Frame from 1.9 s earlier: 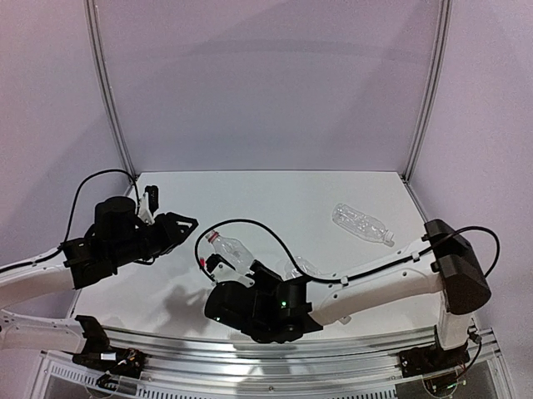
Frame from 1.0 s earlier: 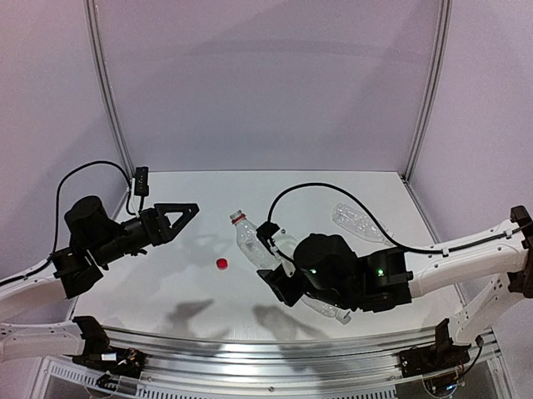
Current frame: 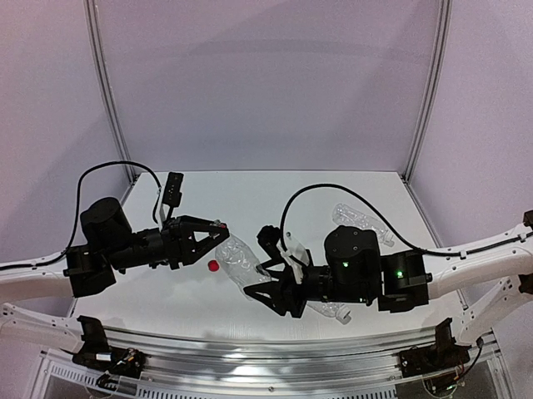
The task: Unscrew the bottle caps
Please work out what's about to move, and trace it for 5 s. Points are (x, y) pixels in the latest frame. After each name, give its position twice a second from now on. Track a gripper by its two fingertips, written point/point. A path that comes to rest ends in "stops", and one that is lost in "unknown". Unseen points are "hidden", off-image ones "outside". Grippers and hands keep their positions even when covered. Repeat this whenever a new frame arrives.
clear bottle with red neck ring: (242, 263) (223, 245) (187, 235) (166, 247) (157, 264) (161, 291) (166, 303) (166, 303) (167, 304) (167, 304) hidden
large clear plastic bottle: (315, 288) (315, 288) (315, 288) (315, 288) (315, 288) (315, 288) (315, 288) (313, 286) (308, 284) (287, 255) (282, 265)
white and blue bottle cap: (344, 316) (344, 316) (344, 316) (344, 316) (344, 316) (344, 315) (344, 313) (344, 312) (340, 310) (320, 289) (319, 299)
left gripper: (229, 234)/(224, 224) (210, 221)/(204, 215) (178, 212)/(171, 210) (168, 227)/(160, 226) (172, 223)/(150, 221) (172, 213)/(152, 211) (174, 207)/(161, 204) (173, 207)/(156, 204) (183, 211)/(160, 208) (217, 233)/(189, 215) (253, 283)/(248, 250)
right gripper: (243, 289)/(257, 267) (245, 281)/(272, 256) (251, 270)/(283, 250) (260, 265)/(295, 250) (257, 265)/(292, 251) (262, 264)/(295, 251) (285, 263)/(314, 253) (308, 299)/(333, 285) (315, 303)/(331, 293) (295, 279)/(310, 268) (292, 291)/(310, 278)

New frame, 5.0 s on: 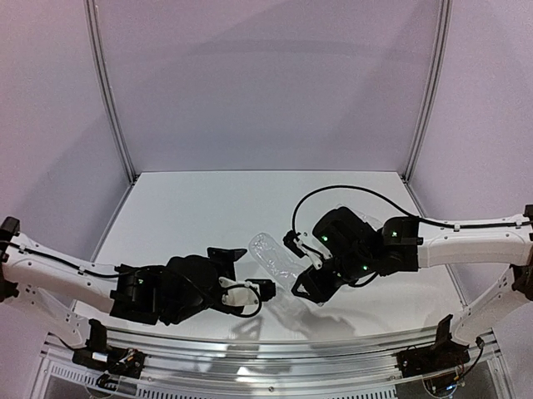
large clear plastic bottle: (281, 265) (283, 264) (281, 268) (281, 269) (280, 264) (274, 241) (262, 208) (270, 205) (307, 219) (316, 221) (317, 222)
white and blue bottle cap: (319, 299) (320, 300) (318, 304) hidden (322, 277) (311, 228) (274, 150) (275, 134) (320, 152) (334, 158) (332, 161)
left gripper: (252, 283)/(247, 250) (257, 276)/(256, 239) (262, 268)/(263, 239) (261, 267)/(263, 240) (254, 263)/(253, 239) (254, 255)/(247, 239) (264, 247)/(258, 229) (274, 250)/(272, 237) (306, 263)/(303, 252) (313, 267)/(311, 255) (283, 251)/(266, 227)
right gripper: (292, 291)/(310, 278) (292, 292)/(310, 278) (290, 297)/(308, 281) (289, 299)/(314, 272) (307, 282)/(325, 255) (325, 273)/(335, 244) (313, 271)/(320, 242) (332, 255)/(334, 223) (317, 257)/(321, 229) (321, 242)/(324, 232) (320, 239)/(324, 231)

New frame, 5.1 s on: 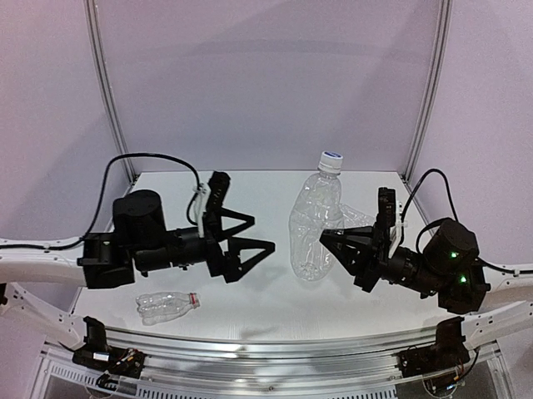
large clear plastic bottle: (316, 222) (266, 246) (244, 272) (240, 278) (244, 263) (253, 254) (245, 265) (243, 272) (242, 278) (247, 264) (243, 274)
white and blue bottle cap: (331, 161) (255, 191) (220, 224) (212, 235) (219, 224) (230, 212) (221, 221) (219, 225) (217, 230) (219, 224) (214, 230)
left gripper: (275, 247)/(254, 220) (199, 220)/(181, 195) (205, 243)/(201, 215) (219, 239)/(217, 222) (225, 221)/(217, 211) (228, 213)/(207, 203) (203, 216)/(194, 199) (213, 224)/(207, 209) (222, 231)/(221, 218) (220, 220)/(214, 207) (200, 229)/(201, 205)
right gripper: (320, 239)/(324, 231) (272, 258)/(276, 250) (253, 283)/(256, 276) (249, 288)/(252, 281) (251, 274)/(255, 267) (259, 263)/(264, 257) (254, 276)/(257, 269) (253, 282)/(256, 276) (252, 288)/(254, 281) (257, 273)/(261, 267) (254, 284)/(257, 277)

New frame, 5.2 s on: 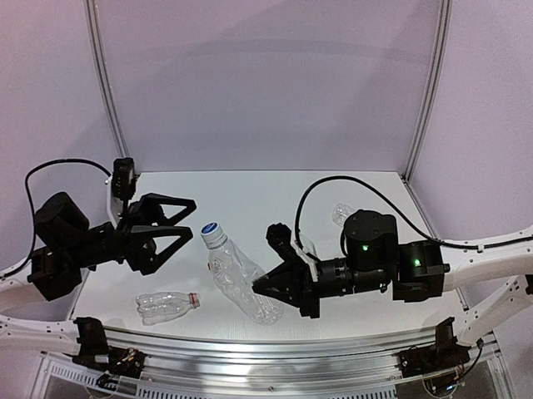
large clear plastic bottle: (241, 278) (237, 287) (238, 284) (243, 271) (246, 264) (240, 276) (236, 286) (236, 286) (242, 265) (250, 255) (246, 262)
white and blue bottle cap: (212, 233) (207, 244) (209, 242) (213, 233) (215, 226) (209, 234) (202, 244) (203, 244) (214, 227) (223, 218) (219, 224)
left gripper: (192, 233)/(196, 204) (205, 249)/(212, 225) (216, 241)/(218, 224) (223, 224)/(219, 215) (202, 214)/(193, 199) (194, 232)/(189, 207) (208, 252)/(209, 227) (210, 247)/(211, 231) (224, 221)/(216, 213) (233, 209)/(212, 204) (219, 216)/(201, 202)
right gripper: (252, 288)/(255, 281) (249, 297)/(251, 290) (249, 294)/(252, 287) (254, 280)/(257, 274) (256, 273)/(259, 267) (250, 285)/(252, 278) (246, 295)/(248, 288) (246, 295)/(248, 288) (251, 274)/(255, 268) (258, 264)/(264, 258) (256, 271)/(261, 265)

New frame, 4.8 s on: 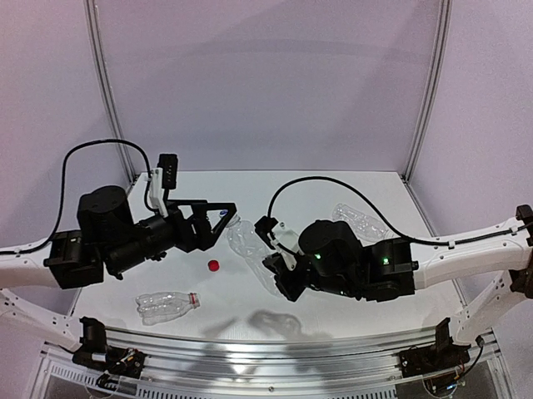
large clear plastic bottle: (254, 254) (235, 276) (233, 288) (235, 287) (235, 285) (241, 274) (248, 263) (253, 255) (245, 267) (237, 279) (244, 273)
white and blue bottle cap: (228, 216) (205, 237) (200, 248) (204, 242) (202, 244) (212, 235) (221, 225) (227, 218) (217, 227) (207, 236) (215, 233)
left gripper: (236, 207)/(207, 202) (192, 229)/(192, 202) (210, 247)/(214, 224) (217, 245)/(218, 232) (209, 248)/(214, 224) (217, 236)/(219, 218) (225, 223)/(223, 213) (231, 215)/(226, 209) (221, 230)/(219, 215) (211, 245)/(212, 221) (219, 236)/(217, 219)
right gripper: (262, 262)/(269, 256) (246, 286)/(249, 279) (242, 297)/(245, 290) (244, 296)/(246, 289) (244, 296)/(247, 289) (250, 284)/(255, 278) (257, 273)/(263, 267) (261, 265)/(269, 259) (255, 277)/(260, 271) (249, 289)/(252, 283) (255, 283)/(259, 277)

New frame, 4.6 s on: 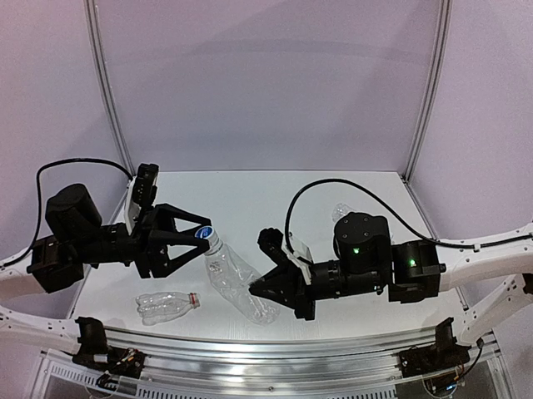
large clear plastic bottle: (237, 279) (246, 271) (255, 262) (258, 254) (258, 250) (258, 247) (261, 245) (261, 246) (259, 249) (265, 250) (273, 249)
white and blue bottle cap: (207, 237) (218, 231) (229, 225) (232, 219) (209, 212) (186, 204) hidden hidden (203, 251) stops
left gripper: (209, 245)/(211, 222) (222, 233)/(220, 217) (236, 220)/(229, 213) (239, 210)/(230, 209) (217, 206)/(208, 204) (195, 201)/(186, 198) (199, 234)/(191, 231) (203, 245)/(195, 244) (205, 249)/(197, 248) (200, 232)/(189, 227) (192, 211)/(176, 201)
right gripper: (249, 290)/(252, 283) (257, 280)/(261, 274) (265, 271)/(271, 265) (267, 264)/(274, 258) (267, 267)/(273, 257) (267, 270)/(272, 257) (270, 268)/(275, 256) (270, 269)/(275, 256) (269, 272)/(273, 258) (273, 265)/(277, 254) (277, 255)/(282, 248)

